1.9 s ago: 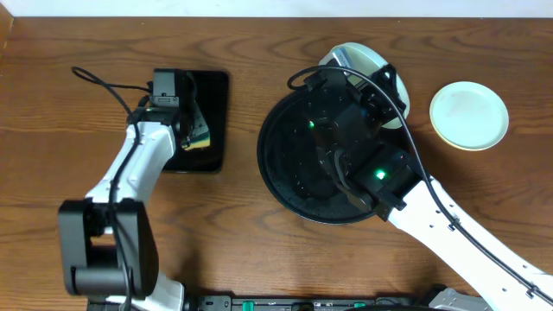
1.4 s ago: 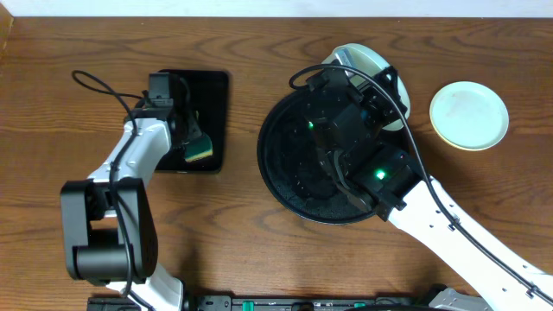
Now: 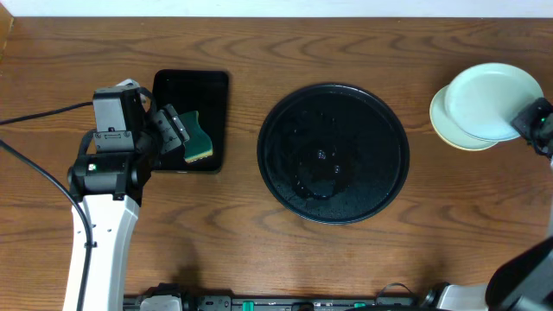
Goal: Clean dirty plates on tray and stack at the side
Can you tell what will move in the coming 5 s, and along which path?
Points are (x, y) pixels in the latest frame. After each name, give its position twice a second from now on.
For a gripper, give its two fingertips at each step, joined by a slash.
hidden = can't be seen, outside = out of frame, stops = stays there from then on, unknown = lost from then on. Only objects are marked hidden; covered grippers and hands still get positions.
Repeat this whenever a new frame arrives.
pale green plate: (493, 102) (473, 112) (469, 114) stops
robot's right gripper: (531, 124)/(531, 124) (511, 120)/(523, 135) (511, 105)/(531, 129) (419, 160)/(454, 181) (398, 188)/(428, 215) (390, 183)/(421, 203) (370, 188)/(401, 174) (382, 188)/(416, 177) (391, 183)/(436, 173) stops

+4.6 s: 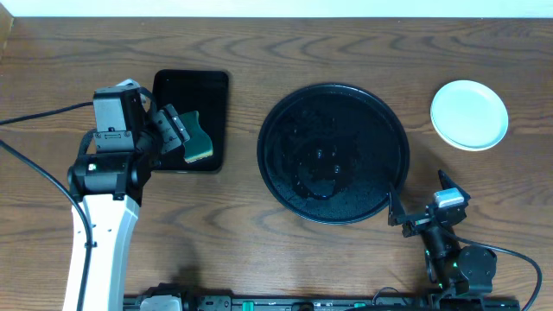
robot's left gripper: (151, 129)/(185, 116) (147, 129)/(183, 116) (143, 152)/(179, 139) (161, 166)/(197, 162) (166, 175)/(201, 174) (165, 178)/(201, 177) (160, 174)/(198, 175) stops

